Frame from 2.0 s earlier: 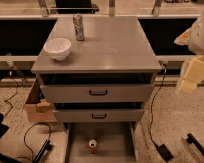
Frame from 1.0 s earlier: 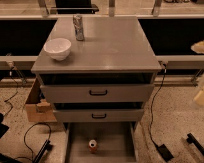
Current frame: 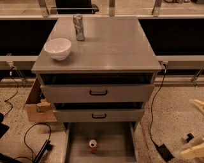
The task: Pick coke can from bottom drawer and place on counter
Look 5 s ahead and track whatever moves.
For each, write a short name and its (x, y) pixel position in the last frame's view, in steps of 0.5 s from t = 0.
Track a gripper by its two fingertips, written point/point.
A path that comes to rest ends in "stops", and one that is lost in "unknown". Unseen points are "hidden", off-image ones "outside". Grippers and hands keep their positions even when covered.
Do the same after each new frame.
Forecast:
robot gripper: (190, 101)/(175, 155) (181, 105)/(168, 157) (173, 109)/(161, 160) (152, 118)/(141, 161) (130, 127)/(120, 162) (126, 130)/(116, 162) (121, 133)/(112, 162) (113, 128)/(100, 160) (106, 125)/(94, 155) (101, 126)/(90, 153) (96, 128)/(87, 154)

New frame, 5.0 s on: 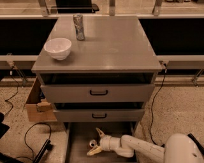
red coke can: (93, 146) (92, 147) (91, 148) (97, 145) (109, 146) (119, 138) (129, 130) (141, 98) (150, 60) (137, 38) (124, 32)
robot gripper: (96, 128)/(87, 154) (92, 136)/(85, 155) (90, 141)/(84, 152) (95, 136)/(90, 147) (107, 136)/(102, 146) (117, 127)/(113, 137) (126, 117)/(123, 127) (139, 85)/(133, 96) (148, 43)/(140, 56) (134, 23)/(126, 33) (120, 18)/(114, 26)

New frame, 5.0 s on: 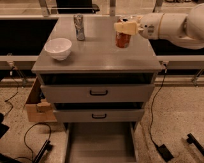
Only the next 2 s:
red coke can: (124, 32) (118, 36) (113, 41) stops
robot gripper: (120, 18)/(114, 26) (115, 25)/(109, 32) (109, 31)/(105, 37) stops

